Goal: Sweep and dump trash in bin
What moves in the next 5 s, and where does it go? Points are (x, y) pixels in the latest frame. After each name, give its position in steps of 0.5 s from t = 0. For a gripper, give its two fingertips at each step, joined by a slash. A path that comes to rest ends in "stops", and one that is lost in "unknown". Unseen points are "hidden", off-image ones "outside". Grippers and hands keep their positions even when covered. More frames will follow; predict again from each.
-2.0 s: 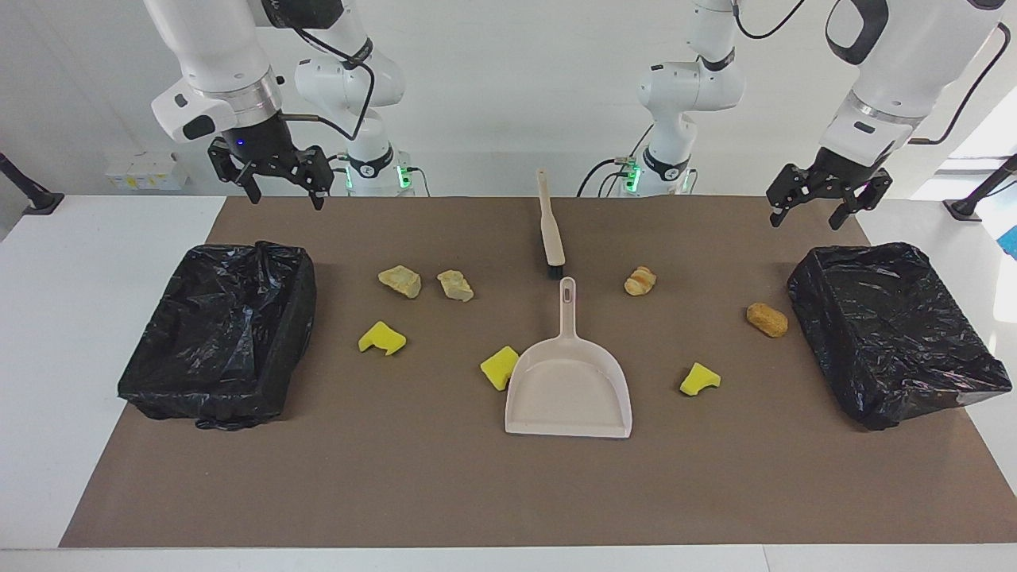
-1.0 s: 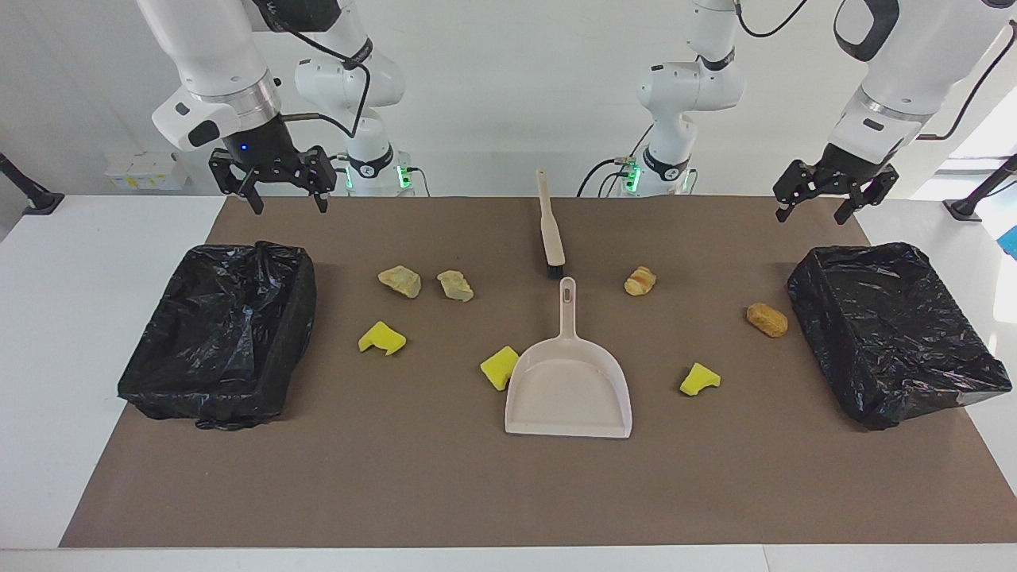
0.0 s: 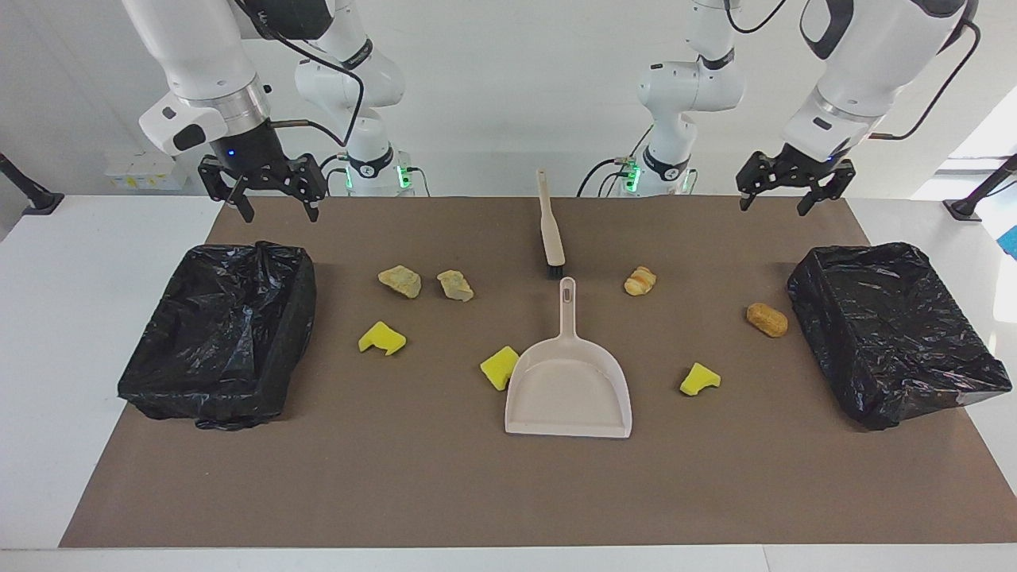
beige dustpan: (567, 381) (567, 381) (567, 381) (567, 381) (567, 381) (567, 381) (571, 379) (586, 369) (584, 365) (568, 353) (549, 342)
beige hand brush: (550, 230) (550, 230) (550, 230) hidden hidden hidden hidden hidden (605, 221) (677, 247) (741, 261)
robot's left gripper: (676, 211)/(725, 216) (618, 217)/(662, 227) (554, 221)/(593, 230) (527, 204)/(563, 211) (525, 205)/(557, 209) (528, 205)/(550, 206) (536, 204)/(548, 204) (551, 195)/(561, 195) (587, 189)/(597, 187) (654, 217)/(664, 213) (726, 236)/(736, 232)
robot's right gripper: (296, 231)/(355, 230) (417, 269)/(471, 266) (503, 299)/(554, 296) (543, 307)/(589, 305) (542, 320)/(585, 317) (550, 318)/(577, 317) (557, 319)/(572, 318) (552, 308)/(566, 304) (527, 317)/(538, 308) (504, 322)/(510, 311) (482, 332)/(482, 319)

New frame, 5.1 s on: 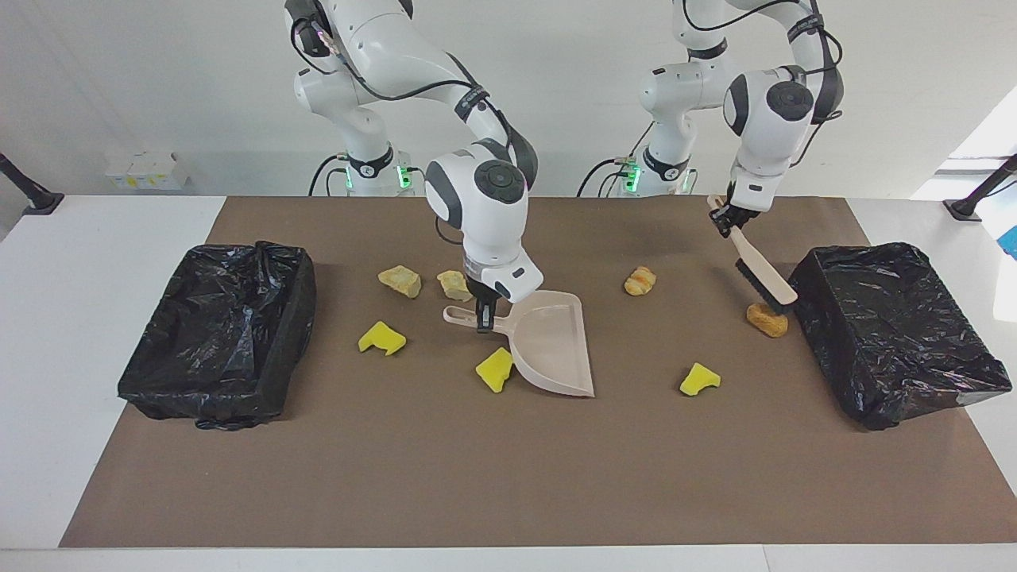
beige hand brush: (760, 265) (766, 270) (752, 321) (737, 344) (724, 359) (691, 353) (622, 335) (588, 311) (614, 283) (668, 239) (644, 268)
brown oblong piece: (768, 319) (769, 318) (731, 336) (704, 347) (688, 353) (665, 348) (593, 332) (546, 321) (553, 323) stops
orange-tan lumpy piece: (639, 281) (639, 281) (639, 281) (639, 281) (639, 281) (639, 281) hidden (639, 281) (639, 281) (639, 281) (624, 300)
yellow sponge scrap: (699, 378) (699, 378) (699, 378) (694, 385) (688, 390) (664, 382) (597, 363) (553, 354) (554, 355) stops
robot's left gripper: (735, 242)/(745, 237) (745, 262)/(755, 258) (728, 284)/(739, 283) (697, 311)/(708, 311) (718, 319)/(729, 319) (686, 315)/(697, 317) (611, 296)/(622, 298) (565, 274)/(575, 274) (600, 243)/(609, 239) (629, 214)/(637, 207) (610, 244)/(619, 239)

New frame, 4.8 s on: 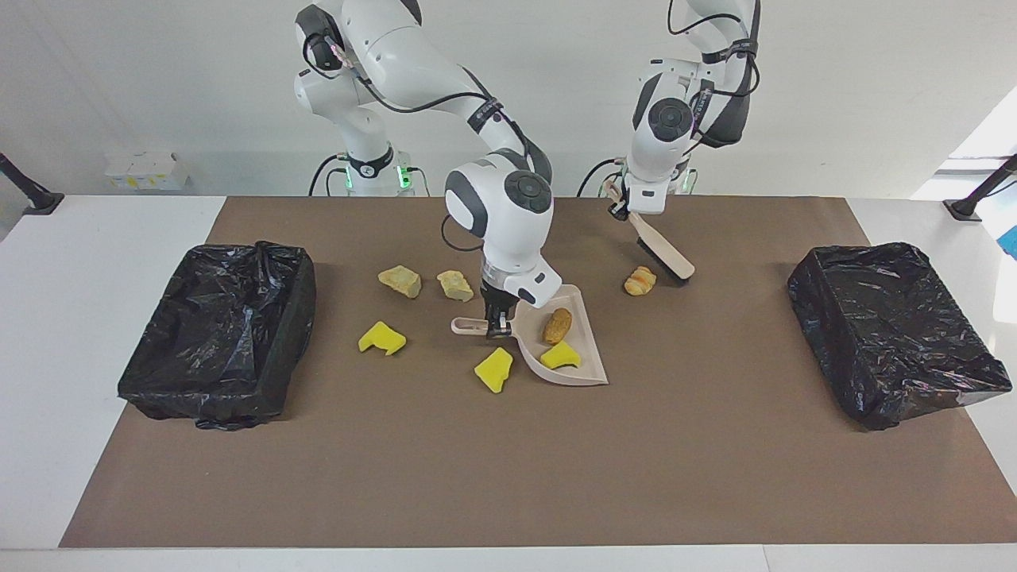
beige dustpan: (553, 334) (556, 331) (556, 331) (540, 335) (492, 328) (384, 314) (269, 305) (213, 309) (196, 302) stops
beige hand brush: (659, 246) (625, 296) (596, 306) (632, 320) (633, 315) (593, 279) (558, 246) stops
brown oblong piece: (558, 324) (559, 321) (550, 319) (537, 322) (492, 315) (383, 300) (268, 290) (213, 293) (195, 287) stops
orange-tan lumpy piece: (639, 281) (605, 323) (571, 332) (558, 336) (514, 330) (405, 315) (289, 306) (234, 312) (215, 305) stops
yellow sponge scrap: (561, 356) (562, 353) (563, 353) (547, 360) (499, 355) (382, 342) (258, 332) (202, 335) (189, 327) (203, 322) (206, 322)
robot's left gripper: (622, 219)/(630, 213) (594, 266)/(602, 262) (575, 271)/(586, 271) (626, 291)/(636, 290) (611, 279)/(621, 278) (556, 232)/(567, 232) (544, 217)/(554, 216) (546, 225)/(580, 223) (622, 242)/(664, 241) (686, 253)/(733, 254) (730, 253)/(777, 254)
robot's right gripper: (491, 338)/(489, 325) (495, 335)/(492, 322) (494, 335)/(492, 322) (484, 342)/(483, 329) (421, 337)/(421, 322) (326, 318)/(328, 303) (186, 305)/(193, 290) (123, 297)/(131, 282) (97, 292)/(104, 278) (117, 297)/(118, 284) (114, 300)/(113, 286)

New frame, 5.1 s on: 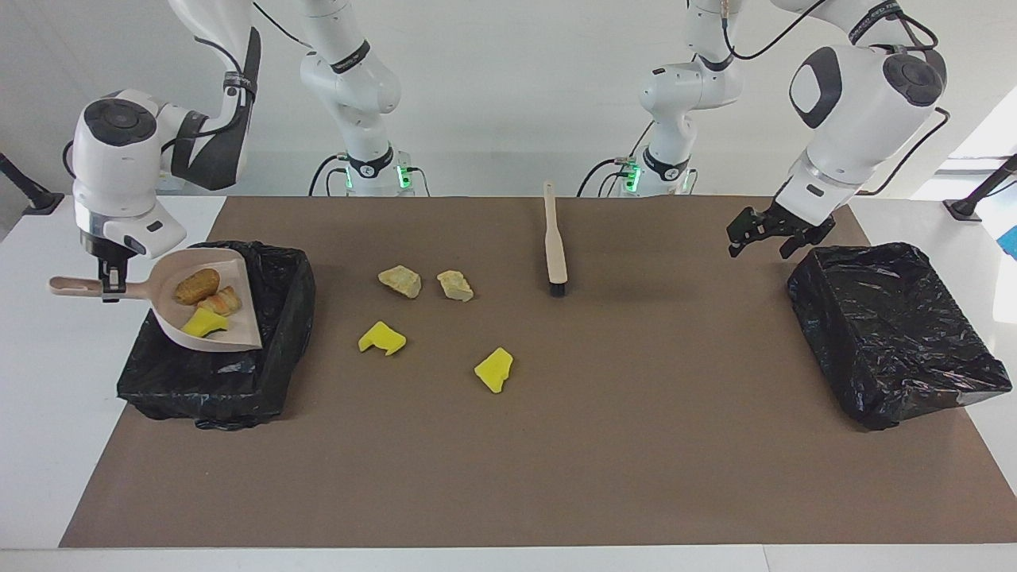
beige dustpan: (197, 297) (199, 285) (179, 276) (162, 273) (181, 273) (196, 269) (211, 267) (308, 311) (389, 371) (478, 408) (558, 410)
brown oblong piece: (195, 286) (220, 275) (277, 291) (278, 292) (278, 292) (278, 292) (278, 292) hidden (278, 292) stops
orange-tan lumpy piece: (219, 300) (240, 295) (273, 318) (272, 321) (272, 321) (272, 321) (272, 321) hidden (272, 321) stops
yellow sponge scrap: (205, 323) (214, 311) (210, 305) (196, 304) (231, 310) (251, 318) (250, 329) stops
robot's left gripper: (735, 253)/(782, 254) (777, 244)/(825, 241) (808, 209)/(859, 207) (800, 217)/(853, 216) stops
robot's right gripper: (110, 299)/(109, 285) (116, 274)/(116, 259) (91, 262)/(92, 246) (76, 254)/(77, 238) (132, 247)/(134, 232) (105, 226)/(106, 210) (131, 222)/(139, 209) (241, 247)/(256, 240) (352, 300)/(369, 295) (449, 330)/(466, 328) (536, 341)/(551, 340)

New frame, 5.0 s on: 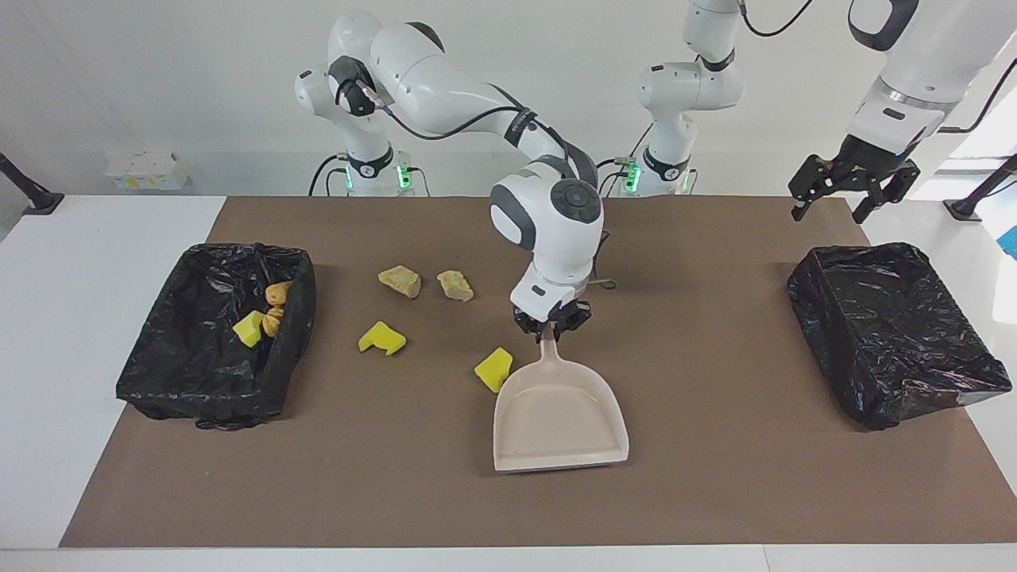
beige hand brush: hidden hidden hidden hidden (555, 248) (555, 248) (555, 248) (555, 248) (555, 248) (554, 248) (527, 247)
robot's left gripper: (800, 217)/(857, 218) (800, 217)/(856, 218) (800, 216)/(857, 218) (798, 216)/(854, 218) (771, 219)/(826, 223) (720, 228)/(773, 236) (736, 243)/(792, 250) (708, 289)/(762, 298) (626, 322)/(676, 334) (555, 318)/(600, 328) (541, 325)/(585, 329)
robot's right gripper: (536, 341)/(551, 340) (560, 332)/(575, 332) (561, 335)/(576, 335) (543, 334)/(579, 333) (522, 308)/(572, 305) (521, 239)/(566, 235) (527, 207)/(567, 203) (529, 209)/(566, 205) (534, 205)/(565, 203) (545, 207)/(555, 207) (539, 205)/(550, 206)

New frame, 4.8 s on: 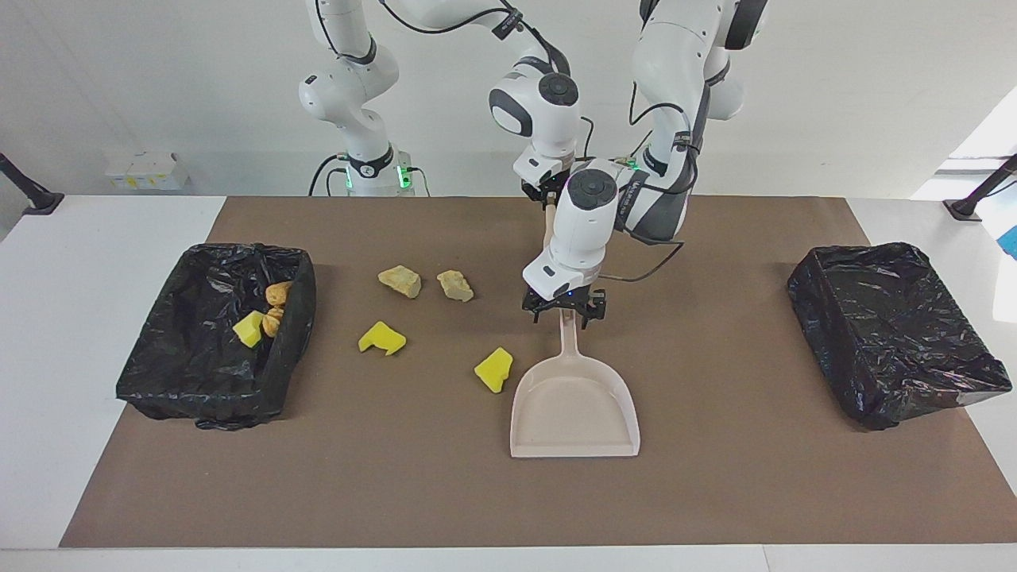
beige dustpan: (574, 399) (574, 399) (574, 399) (585, 405) (619, 422) (643, 411) (636, 373) (599, 336) (572, 310) (558, 299) (555, 296)
beige hand brush: (551, 246) (497, 247) (440, 248) (392, 250) (382, 259) (418, 276) (457, 285) (448, 286) (405, 308) (361, 324) (353, 324)
pale beige chunk: (400, 280) (400, 280) (400, 280) (400, 280) (404, 282) (439, 297) (474, 307) (483, 307) stops
pale beige chunk: (454, 284) (454, 284) (454, 284) (454, 284) (454, 284) (466, 283) (479, 283) stops
robot's left gripper: (538, 321)/(582, 326) (545, 327)/(587, 330) (551, 330)/(583, 332) (562, 333)/(577, 334) (604, 346)/(620, 346) (675, 340)/(690, 347) (698, 327)/(709, 340) (676, 310)/(681, 323) (637, 288)/(640, 300) (615, 272)/(620, 283) (616, 269)/(620, 280)
robot's right gripper: (546, 209)/(556, 209) (519, 202)/(530, 204) (456, 202)/(467, 206) (414, 203)/(424, 208) (419, 217)/(427, 223) (453, 237)/(462, 242) (488, 238)/(498, 242) (464, 227)/(476, 228) (411, 255)/(423, 255) (352, 271)/(364, 270) (340, 274)/(352, 273)

